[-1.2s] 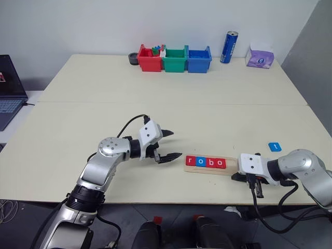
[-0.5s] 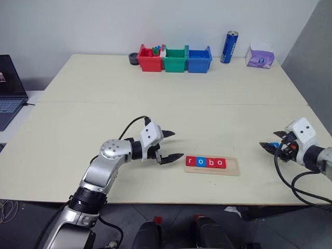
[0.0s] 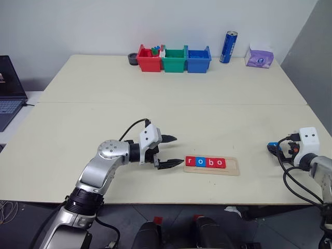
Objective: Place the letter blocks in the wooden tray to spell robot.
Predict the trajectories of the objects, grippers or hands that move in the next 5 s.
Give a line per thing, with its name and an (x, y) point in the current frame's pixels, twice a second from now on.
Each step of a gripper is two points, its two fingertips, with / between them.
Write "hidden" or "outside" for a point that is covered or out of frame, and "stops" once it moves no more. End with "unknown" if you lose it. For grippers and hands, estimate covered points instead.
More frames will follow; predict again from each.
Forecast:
blue letter t block: (274, 146) (274, 146) (269, 152) (261, 158) (256, 162) (256, 163) (250, 165) (237, 164) (233, 162) stops
left gripper: (177, 139)/(184, 160) (162, 146)/(167, 168) (164, 146)/(167, 169) (167, 145)/(170, 169) (169, 144)/(172, 168) (169, 143)/(173, 167) (170, 143)/(175, 166) (171, 141)/(176, 165) stops
right gripper: (275, 143)/(267, 146) (274, 142)/(268, 145) (275, 142)/(265, 148) (274, 141)/(259, 152) (265, 149)/(254, 167) (257, 155)/(253, 168) (247, 160)/(246, 171) (234, 158)/(233, 170) (230, 156)/(230, 168) (228, 153)/(228, 170) (228, 150)/(227, 172)

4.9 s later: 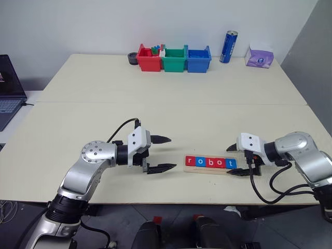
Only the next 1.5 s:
left gripper: (172, 140)/(176, 165) (167, 141)/(171, 165) (162, 142)/(166, 165) (161, 141)/(165, 163)
right gripper: (226, 150)/(226, 172) (236, 151)/(233, 173) (245, 151)/(239, 173) (248, 149)/(242, 172)

